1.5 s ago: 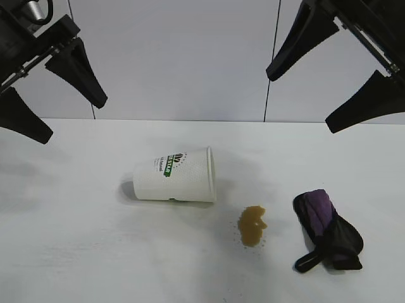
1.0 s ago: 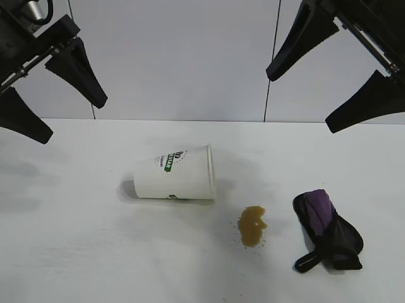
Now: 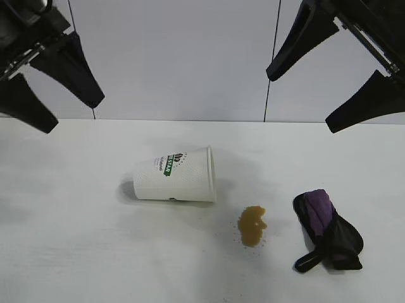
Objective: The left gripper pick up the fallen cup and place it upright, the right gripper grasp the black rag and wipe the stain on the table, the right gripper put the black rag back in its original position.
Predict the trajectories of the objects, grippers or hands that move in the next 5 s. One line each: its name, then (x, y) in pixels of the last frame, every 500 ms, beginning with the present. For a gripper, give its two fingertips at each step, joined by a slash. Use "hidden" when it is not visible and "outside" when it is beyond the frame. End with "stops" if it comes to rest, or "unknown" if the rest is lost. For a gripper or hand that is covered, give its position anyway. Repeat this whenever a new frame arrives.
white paper coffee cup: (176, 176) (176, 176) (176, 175) (177, 174) (176, 174) (175, 176) (175, 175) (175, 177) (162, 175) (125, 128) (86, 55)
robot's left gripper: (58, 129)/(86, 115) (141, 78)/(148, 99) (164, 141)/(161, 170) (173, 144)/(170, 173) (195, 158)/(193, 187) (195, 164)/(194, 192) (197, 162)/(196, 191) (197, 172)/(196, 201) (181, 171)/(181, 193) (142, 126)/(146, 144) (91, 32)/(108, 41)
robot's right gripper: (283, 89)/(320, 121) (284, 90)/(321, 122) (299, 108)/(338, 134) (302, 111)/(341, 135) (302, 112)/(342, 136) stops

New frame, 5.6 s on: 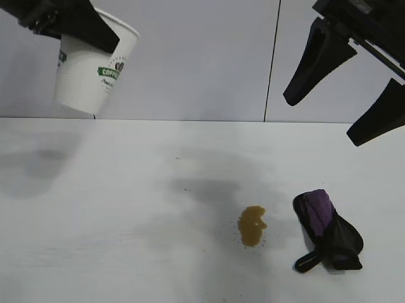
white paper coffee cup: (93, 62) (92, 108) (82, 138) (90, 151) (99, 175) (103, 181) (104, 180) (106, 182) (98, 189) stops
robot's left gripper: (99, 49)/(111, 51) (96, 87)/(107, 92) (86, 119)/(95, 131) (96, 133)/(103, 146) (108, 160)/(112, 175) (109, 163)/(112, 179) (114, 162)/(114, 182) (117, 160)/(116, 185) (116, 160)/(116, 189) (113, 167)/(114, 194) (103, 192)/(101, 221)

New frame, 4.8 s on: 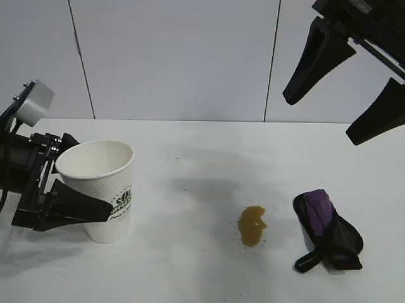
robot's left gripper: (109, 182)/(106, 212) (82, 185)/(81, 212) (14, 151)/(20, 173) outside outside stops
robot's right gripper: (302, 111)/(342, 135) (302, 111)/(342, 135) (301, 110)/(341, 134) (301, 109)/(340, 132) (301, 109)/(340, 132) (301, 109)/(340, 132) (301, 109)/(340, 132) (301, 109)/(339, 132) (349, 154)/(390, 162) (333, 198)/(365, 203) (327, 223)/(359, 225)

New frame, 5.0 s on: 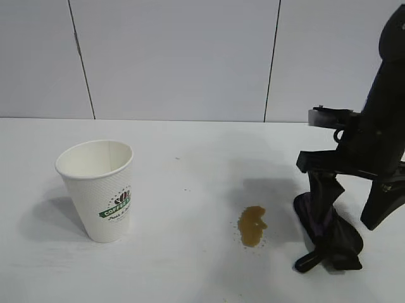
black and purple rag: (328, 232) (329, 232) (329, 232) (330, 218) (296, 184) (252, 216) (245, 230) (291, 215) (291, 210) (258, 224) (279, 216)
robot's right gripper: (326, 226)/(358, 228) (317, 228)/(339, 228) (320, 232)/(342, 231) (332, 223)/(335, 223) (297, 186)/(301, 187) (243, 214)/(247, 215) (244, 231)/(247, 231) (280, 219)/(283, 219) (306, 210)/(310, 210) (227, 237)/(230, 237) (270, 223)/(273, 223)

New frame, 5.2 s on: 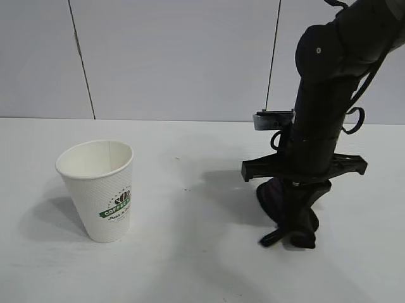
black and purple rag: (288, 213) (295, 221) (282, 231) (298, 229) (304, 228) stops
robot's right gripper: (291, 218)/(295, 217) (285, 228)/(289, 229) (293, 236)/(296, 236) (294, 232)/(313, 232) (268, 152)/(307, 153) outside stops

